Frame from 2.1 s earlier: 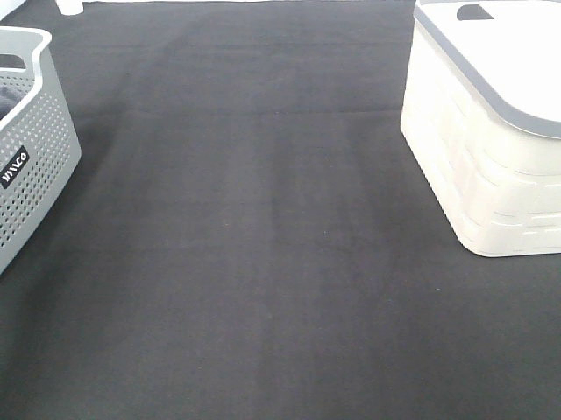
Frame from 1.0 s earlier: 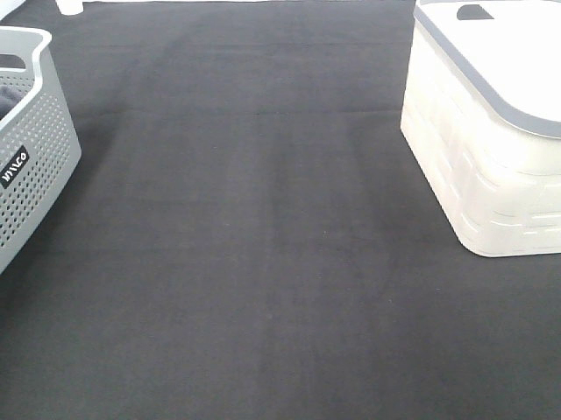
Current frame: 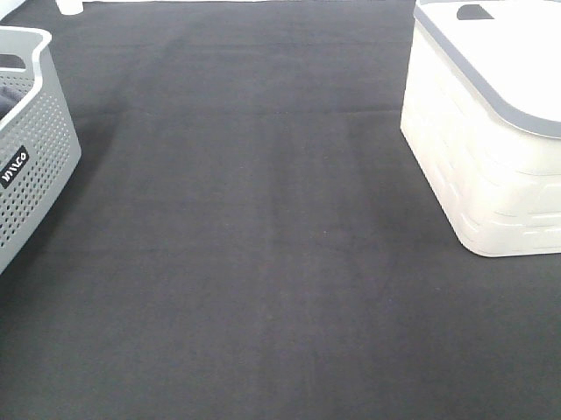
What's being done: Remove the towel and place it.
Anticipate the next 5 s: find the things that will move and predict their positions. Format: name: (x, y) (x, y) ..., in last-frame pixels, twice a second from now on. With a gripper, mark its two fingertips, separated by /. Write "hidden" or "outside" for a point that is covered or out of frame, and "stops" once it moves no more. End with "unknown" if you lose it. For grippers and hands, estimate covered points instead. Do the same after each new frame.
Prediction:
grey-purple towel: (7, 100) (7, 100) (7, 100) (7, 100) (7, 100) (5, 103) (4, 114) (31, 55) (152, 60) (119, 92) (181, 106)

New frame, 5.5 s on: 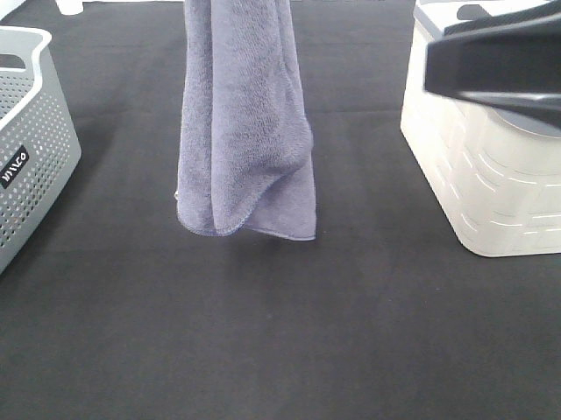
grey-purple towel: (245, 118) (256, 118) (288, 120) (306, 117) (305, 112) (297, 112) (307, 113) (305, 120) (304, 127) (296, 129) (288, 131)
right gripper: (425, 67)/(444, 45) (384, 102)/(403, 86) (377, 98)/(391, 85) (373, 99)/(385, 86) (371, 109)/(383, 93) (361, 133)/(369, 114) (331, 164)/(350, 139) (319, 157)/(337, 130) (307, 149)/(324, 121) (287, 162)/(309, 133) (267, 176)/(293, 145)

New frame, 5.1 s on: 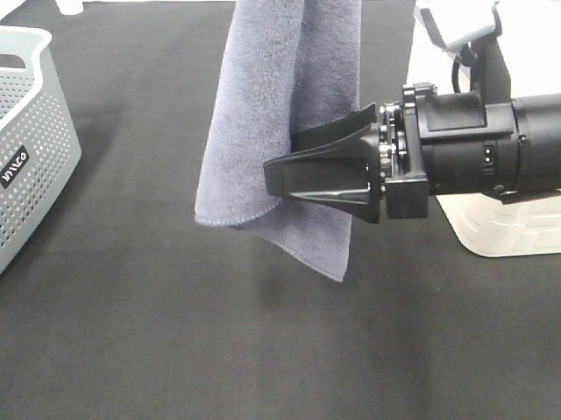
grey-purple towel: (287, 131) (298, 124) (303, 131) (304, 156) (346, 118) (309, 107) (282, 109) (253, 56) (262, 108) (275, 153) (265, 182)
left gripper: outside outside outside outside outside outside outside outside (182, 106)/(188, 108) (172, 147)/(177, 149) (131, 215)/(136, 218)
right gripper: (264, 178)/(291, 146) (266, 162)/(303, 131) (284, 169)/(291, 164) (360, 219)/(359, 211) (467, 107)/(465, 100) (445, 46)/(443, 40) (407, 24)/(402, 18) outside (346, 118)/(342, 114) (366, 180)/(362, 176) (373, 234)/(370, 230)

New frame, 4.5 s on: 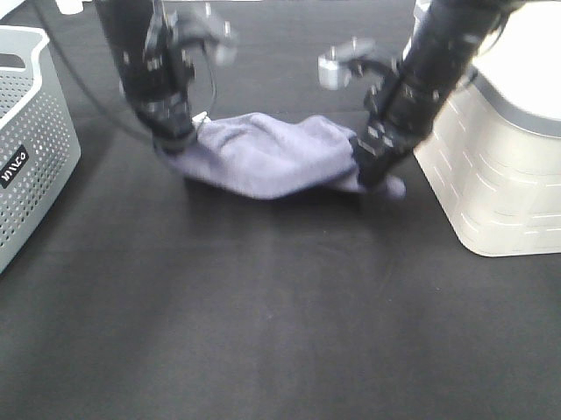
grey-purple towel: (276, 156) (265, 184) (265, 221) (263, 234) (260, 251) (256, 254) (256, 255) (256, 257) (257, 260) (260, 265) (261, 269)
left gripper: (171, 151)/(176, 154) (130, 218)/(135, 221) (118, 267)/(124, 270) (112, 291)/(117, 293) (102, 311)/(107, 314) (94, 331)/(104, 336) (84, 323)/(110, 338) (73, 315)/(116, 340) (68, 311)/(119, 341) stops
right gripper: (368, 186)/(364, 183) (374, 238)/(370, 234) (380, 298)/(378, 294) (368, 314)/(372, 310) (358, 322)/(375, 317) (354, 335)/(392, 328) (342, 327)/(387, 324) (330, 318)/(381, 320) (331, 320)/(387, 324) (343, 332)/(404, 335) (342, 335)/(401, 340)

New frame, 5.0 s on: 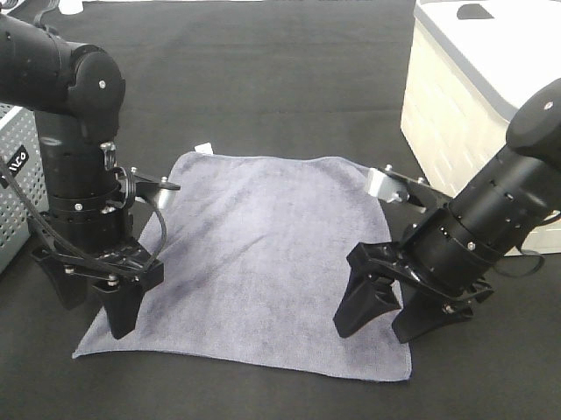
left gripper: (70, 309)/(121, 338) (71, 310)/(122, 339) (71, 310)/(122, 339) (73, 306)/(123, 334) (53, 262)/(123, 286) (33, 131)/(117, 146) outside outside outside outside outside
right gripper: (342, 335)/(401, 340) (328, 384)/(388, 376) (349, 409)/(411, 399) (358, 381)/(428, 365) (370, 304)/(440, 287) (399, 104)/(479, 96) outside outside outside outside outside

